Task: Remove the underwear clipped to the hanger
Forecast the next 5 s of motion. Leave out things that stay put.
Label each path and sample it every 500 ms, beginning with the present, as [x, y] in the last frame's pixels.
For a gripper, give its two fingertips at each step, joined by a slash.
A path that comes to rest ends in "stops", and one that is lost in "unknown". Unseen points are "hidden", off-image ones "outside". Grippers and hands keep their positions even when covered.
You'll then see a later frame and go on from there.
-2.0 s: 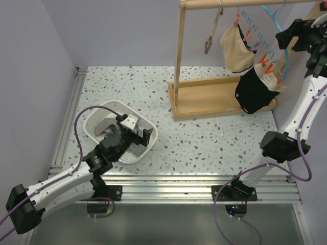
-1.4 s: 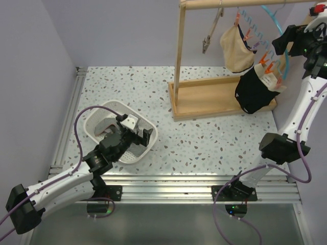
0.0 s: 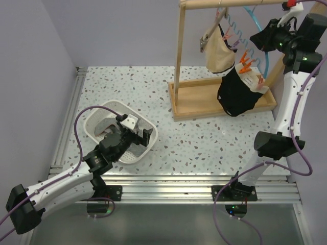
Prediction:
blue clip hanger: [248, 38] [251, 39] [254, 43] [253, 61] [243, 96] [222, 107] [210, 100] [207, 94] [202, 96] [197, 99] [196, 101]
beige underwear with dark trim: [219, 51] [223, 49] [228, 53] [229, 72] [224, 102] [198, 121] [186, 121] [185, 112] [180, 115] [176, 120] [177, 124]
black underwear with beige waistband: [240, 90] [241, 90] [246, 94] [251, 110] [249, 143] [241, 150] [231, 143] [230, 128] [223, 127] [217, 129] [218, 135]
robot's left gripper: [135, 119]/[152, 128] [135, 119]/[152, 128] [135, 119]/[152, 128] [135, 119]/[152, 128] [139, 119]/[155, 130] [138, 119]/[154, 133] [145, 102]/[160, 118] [150, 101]/[155, 115] [156, 100]/[161, 118] [151, 95]/[159, 109] [152, 95]/[162, 109]
robot's right gripper: [252, 37]/[254, 36] [256, 35]/[259, 34] [259, 42]/[261, 41] [259, 63]/[261, 62] [249, 101]/[252, 100] [238, 116]/[239, 113] [227, 106]/[229, 103] [222, 99]/[222, 96] [213, 100]/[214, 97] [213, 103]/[213, 100] [212, 105]/[213, 102]

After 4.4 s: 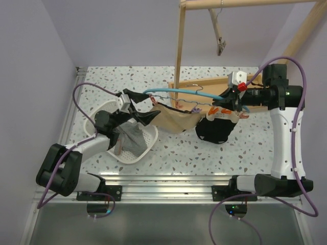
blue clip hanger: [197, 98] [196, 101] [197, 102] [197, 103] [198, 100] [199, 93] stops
beige underwear with dark trim: [176, 118] [177, 124] [175, 123] [180, 128] [187, 133] stops
black underwear with beige waistband: [217, 127] [218, 135] [218, 135] [221, 138] [222, 138] [220, 137] stops
robot's left gripper: [152, 95]/[160, 110] [152, 94]/[162, 108] [152, 98]/[160, 108] [153, 102]/[156, 105] [143, 96]/[156, 110] [147, 107]/[160, 122] [183, 114]/[192, 132] [196, 103]/[206, 119] [197, 102]/[207, 113] [202, 103]/[204, 105] [195, 100]/[208, 116]

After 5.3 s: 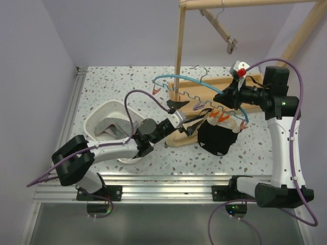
blue clip hanger: [200, 92] [202, 93] [204, 94] [206, 94] [208, 94] [208, 94] [207, 94] stops
beige underwear with dark trim: [186, 131] [189, 129] [191, 128] [175, 124] [144, 123] [125, 127] stops
robot's left gripper: [190, 102]/[203, 120] [184, 125]/[192, 142] [182, 130]/[185, 134] [170, 123]/[170, 123] [121, 109]/[121, 109] [112, 124]/[123, 122] [121, 112]/[140, 114] [182, 119]/[194, 134] [206, 107]/[218, 119] [214, 107]/[225, 118] [215, 107]/[224, 115]
robot's right gripper: [214, 98]/[215, 96] [215, 99]/[217, 97] [216, 100]/[217, 98] [220, 100]/[221, 98] stops

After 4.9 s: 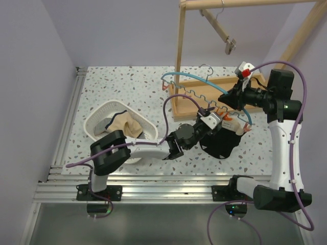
black underwear with beige waistband: [221, 138] [221, 138] [224, 144] [225, 145] [226, 146] [225, 146] [226, 146] [226, 150] stops
robot's left gripper: [214, 108]/[224, 117] [216, 105]/[224, 113] [218, 106]/[225, 112] [206, 108]/[219, 123] [228, 128]/[236, 146] [241, 125]/[251, 141] [243, 119]/[254, 131] [249, 121]/[250, 122] [231, 125]/[243, 144] [214, 137]/[224, 155] [207, 135]/[224, 140]

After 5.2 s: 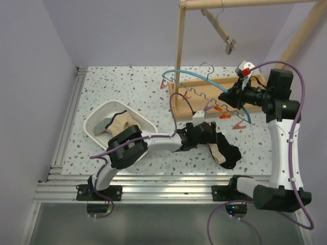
blue clip hanger: [206, 91] [206, 91] [206, 92] [206, 92] [206, 92] [206, 92] [208, 93] [220, 97] [242, 95] [257, 49] [255, 39]
black underwear with beige waistband: [225, 151] [225, 151] [202, 142] [173, 132] [141, 121] [130, 122] [136, 134] stops
robot's left gripper: [199, 136]/[216, 137] [205, 141]/[210, 141] [190, 145]/[190, 145] [172, 117]/[172, 117] [129, 101]/[129, 101] [120, 101]/[120, 101] [122, 121]/[133, 118] [114, 115]/[133, 113] [115, 116]/[134, 117] stops
robot's right gripper: [219, 97]/[220, 95] [219, 97]/[220, 95] [219, 97]/[220, 95] [219, 97]/[220, 95] [219, 97]/[220, 95] [219, 97]/[220, 95] [219, 97]/[221, 95] [228, 102]/[230, 100] [246, 101]/[248, 100] [264, 52]/[266, 51] [259, 35]/[261, 35]

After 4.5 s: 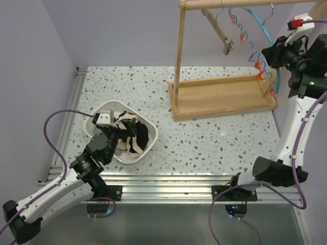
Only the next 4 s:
blue clip hanger: [258, 44] [255, 39] [247, 38] [245, 39] [244, 39] [245, 39] [244, 39] [241, 41] [245, 40]
robot's left gripper: [115, 117]/[134, 118] [115, 117]/[134, 118] [115, 117]/[134, 118] [115, 117]/[134, 118] [110, 111]/[130, 110] [90, 109]/[113, 108] [87, 119]/[110, 120] [89, 121]/[111, 122] [92, 120]/[114, 122]
robot's right gripper: [264, 50]/[267, 49] [258, 35]/[261, 34] [249, 40]/[252, 39] [245, 51]/[268, 44] [267, 73]/[299, 71] [242, 102]/[265, 99] [236, 109]/[257, 107] [239, 107]/[260, 106] [238, 109]/[260, 107]

